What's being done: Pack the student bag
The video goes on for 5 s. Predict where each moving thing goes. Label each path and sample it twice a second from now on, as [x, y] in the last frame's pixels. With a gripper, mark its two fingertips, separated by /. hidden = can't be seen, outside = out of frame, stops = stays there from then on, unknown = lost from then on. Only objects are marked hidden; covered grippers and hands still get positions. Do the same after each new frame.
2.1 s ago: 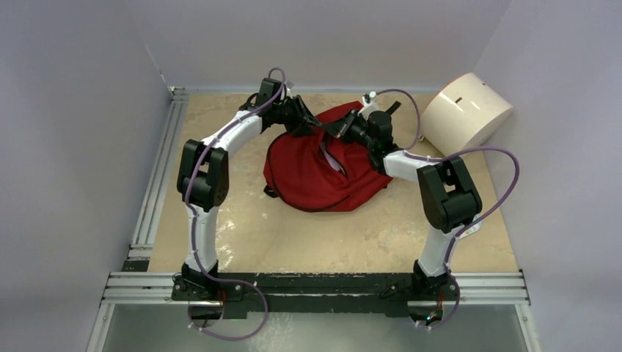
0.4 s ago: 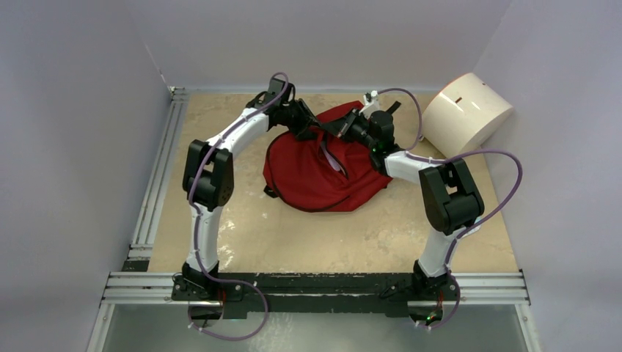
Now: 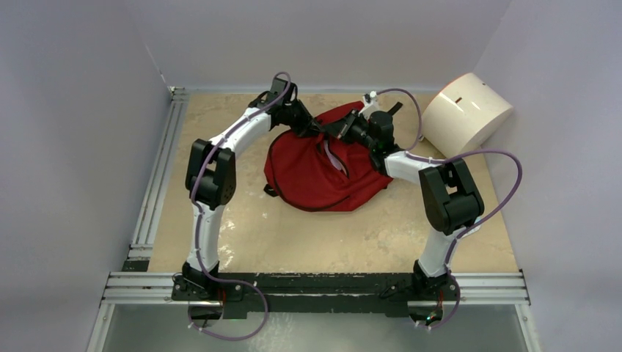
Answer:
robot's right gripper: [323, 126]/[323, 126] [325, 135]/[325, 135] [328, 138]/[328, 138] [328, 141]/[328, 141] [325, 138]/[325, 138] [325, 136]/[325, 136] [325, 136]/[325, 136] [325, 136]/[325, 136] [325, 136]/[325, 136] [326, 137]/[326, 137] [328, 141]/[328, 141]

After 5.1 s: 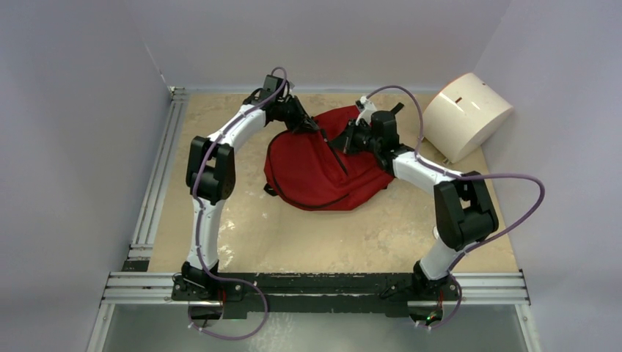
robot's left gripper: [317, 128]/[318, 128] [313, 129]/[314, 128] [301, 122]/[302, 121] [303, 129]/[307, 125] [314, 135]/[321, 129] [313, 138]/[322, 133] [317, 134]/[326, 130] [320, 139]/[330, 136] [327, 147]/[336, 143] [326, 153]/[335, 149] [333, 152]/[334, 152]
robot's right gripper: [330, 143]/[330, 143] [336, 154]/[336, 154] [344, 165]/[344, 165] [346, 170]/[346, 170] stops

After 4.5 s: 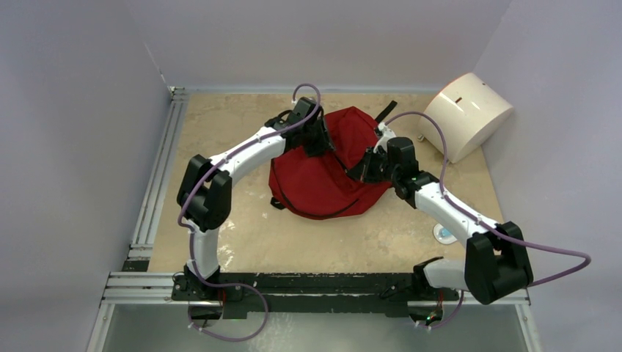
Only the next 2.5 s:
robot's left gripper: [326, 153]/[335, 149] [333, 152]/[334, 152] [326, 144]/[327, 144] [321, 140]/[322, 140] [305, 128]/[320, 124] [243, 131]/[264, 125]
robot's right gripper: [348, 172]/[348, 172] [350, 172]/[350, 172] [355, 174]/[355, 174] [357, 175]/[357, 175] [363, 158]/[372, 159] [375, 140]/[389, 142]

